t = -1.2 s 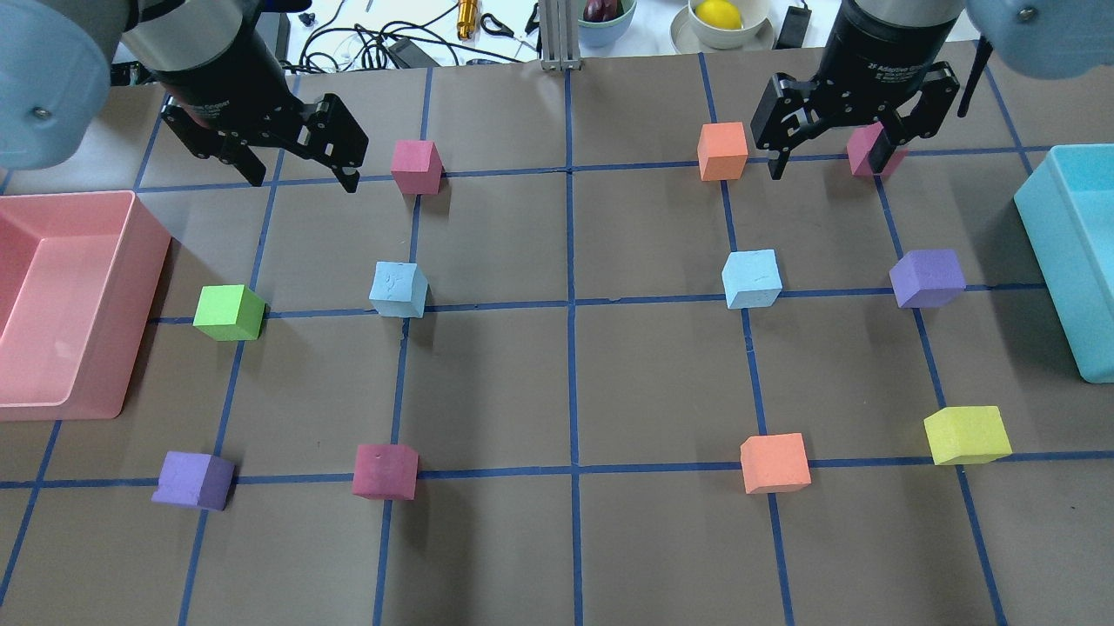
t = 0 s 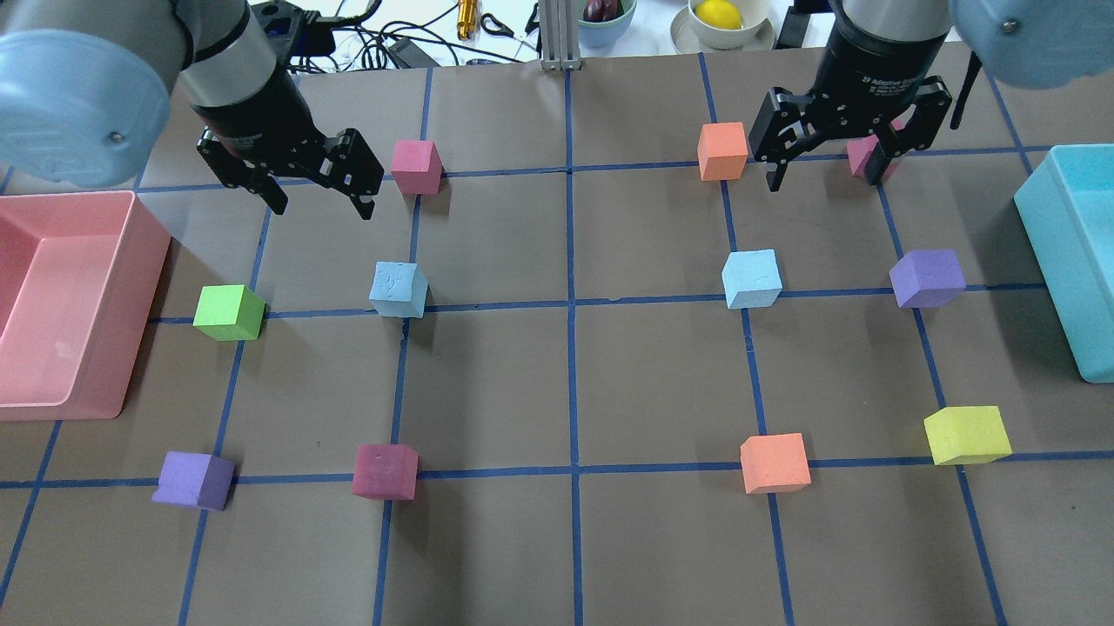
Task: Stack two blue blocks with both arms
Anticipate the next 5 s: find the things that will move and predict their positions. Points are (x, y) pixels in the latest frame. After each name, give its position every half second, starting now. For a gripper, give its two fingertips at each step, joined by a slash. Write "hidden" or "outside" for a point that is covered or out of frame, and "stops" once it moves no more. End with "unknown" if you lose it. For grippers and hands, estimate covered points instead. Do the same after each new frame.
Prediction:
light blue block: (399, 289) (399, 289) (399, 289) (399, 289) (399, 289) (398, 288) (397, 281) (395, 252) (395, 217) (397, 196) (410, 179)
light blue block: (752, 278) (752, 278) (752, 278) (752, 278) (743, 267) (702, 219) (620, 190) (586, 200) (573, 195) stops
robot's left gripper: (290, 210)/(369, 214) (327, 237)/(396, 241) (347, 271)/(410, 276) (360, 292)/(420, 297) (373, 291)/(427, 295) (383, 290)/(417, 292) (383, 282)/(417, 284) (381, 254)/(414, 254) (380, 218)/(414, 217) (382, 196)/(415, 196) (394, 180)/(428, 180)
robot's right gripper: (775, 186)/(864, 180) (749, 215)/(826, 211) (724, 264)/(788, 260) (719, 279)/(780, 275) (733, 267)/(769, 264) (683, 207)/(721, 205) (602, 176)/(637, 174) (573, 189)/(605, 189) (560, 185)/(592, 186) (554, 184)/(596, 185) (558, 166)/(617, 167)

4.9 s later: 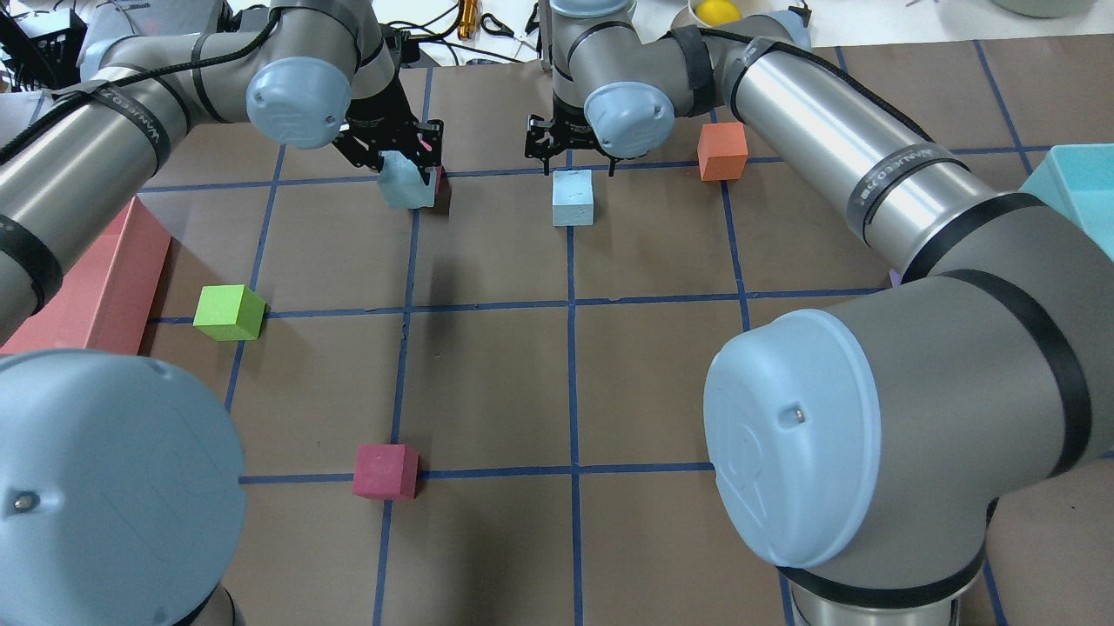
light blue block: (407, 181) (450, 168) (519, 160) (557, 167) (568, 175) stops
robot's left gripper: (392, 182)/(426, 182) (427, 169)/(461, 167) (505, 161)/(538, 156) (544, 173)/(577, 168) (552, 179)/(584, 173) (545, 184)/(595, 175) (540, 170)/(600, 158) (470, 137)/(538, 133) (341, 153)/(420, 159) (289, 205)/(371, 215) (264, 188)/(348, 197)
robot's right gripper: (554, 169)/(612, 170) (623, 146)/(690, 148) (707, 188)/(786, 189) (742, 229)/(830, 231) (746, 242)/(837, 244) (756, 240)/(848, 241) (768, 235)/(860, 235) (788, 230)/(883, 232) (788, 244)/(884, 246) stops

